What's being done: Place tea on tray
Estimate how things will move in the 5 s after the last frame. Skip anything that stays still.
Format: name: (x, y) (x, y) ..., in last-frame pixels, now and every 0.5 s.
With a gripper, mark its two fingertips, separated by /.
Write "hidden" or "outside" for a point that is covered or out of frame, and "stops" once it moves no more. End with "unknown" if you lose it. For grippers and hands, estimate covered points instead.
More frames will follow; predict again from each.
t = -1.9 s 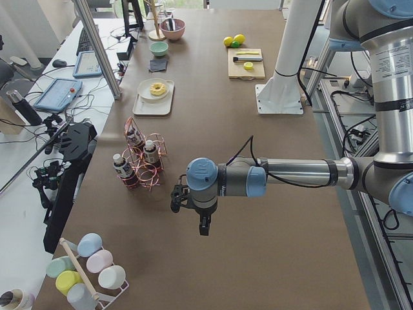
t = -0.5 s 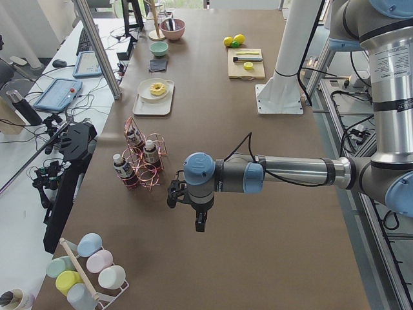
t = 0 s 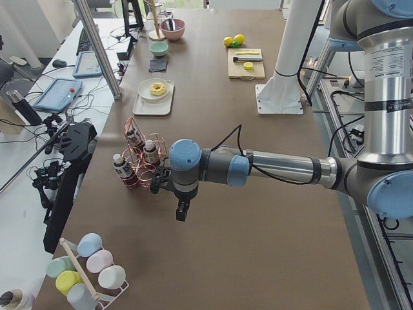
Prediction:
robot's left gripper: (182, 216)/(188, 194) (170, 207)/(179, 186) (156, 189)/(168, 170) (152, 167)/(163, 149) (156, 155)/(164, 138) (150, 153)/(156, 137) (150, 151)/(156, 136) (151, 148)/(157, 134) (146, 149)/(153, 136) (145, 150)/(151, 139) (145, 150)/(149, 142)
robot's right gripper: (208, 7)/(205, 2) (204, 6)/(201, 1) (199, 5)/(195, 0) (193, 16)/(187, 11) (191, 33)/(186, 28) (191, 40)/(185, 35) stops

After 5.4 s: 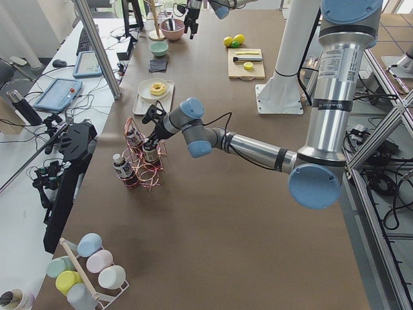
tea bottle with white cap: (152, 155) (150, 151) (149, 146) (157, 129) (169, 108) (183, 92) (197, 86) (201, 87) (205, 89) stops
robot's left gripper: (145, 146)/(148, 141) (143, 141)/(146, 135) (140, 134)/(143, 128) (144, 118)/(147, 112) (160, 92)/(164, 87) (178, 75)/(182, 71) (195, 71)/(198, 68) (202, 72)/(205, 69) (204, 74)/(207, 72) (205, 75)/(208, 72) (203, 75)/(210, 69)

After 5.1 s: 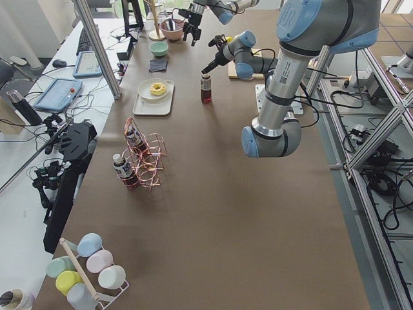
tea bottle with white cap: (206, 89) (206, 89) hidden hidden hidden hidden hidden hidden hidden (189, 80) (177, 84)
robot's left gripper: (202, 73)/(210, 66) (190, 80)/(198, 70) (179, 105)/(187, 92) (174, 134)/(185, 121) (174, 136)/(184, 123) (174, 136)/(184, 123) (173, 136)/(184, 123) (173, 135)/(184, 122) (173, 135)/(184, 122) (173, 135)/(184, 122) (174, 146)/(183, 131)
robot's right gripper: (192, 48)/(184, 43) (192, 52)/(184, 47) (197, 56)/(189, 52) (206, 64)/(197, 59) (210, 72)/(202, 64) (211, 77)/(203, 69) (210, 77)/(202, 70) (207, 77)/(202, 71) (204, 75)/(201, 72) (192, 67)/(189, 64) (170, 71)/(169, 67)

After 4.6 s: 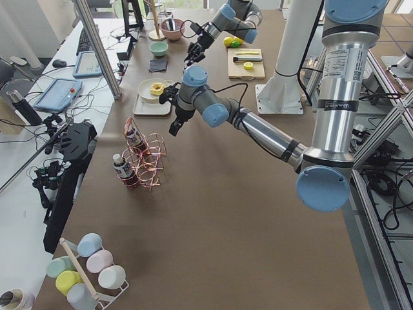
tea bottle with white cap: (189, 80) (174, 85) (160, 89) (157, 92) (154, 94) stops
robot's left gripper: (174, 136)/(185, 123) (174, 148)/(182, 133) (175, 155)/(182, 139) (174, 155)/(181, 139) (174, 154)/(181, 137) (174, 154)/(181, 137) (174, 162)/(180, 144) (173, 194)/(180, 173) (181, 224)/(187, 200) (194, 236)/(198, 212) (201, 245)/(203, 220)
robot's right gripper: (187, 67)/(185, 64) (167, 72)/(166, 69) (155, 75)/(154, 71) (149, 80)/(149, 76) (148, 81)/(147, 77) (149, 79)/(148, 70) (158, 63)/(158, 56) (182, 34)/(182, 28) (200, 14)/(198, 8) (208, 1)/outside (209, 0)/outside

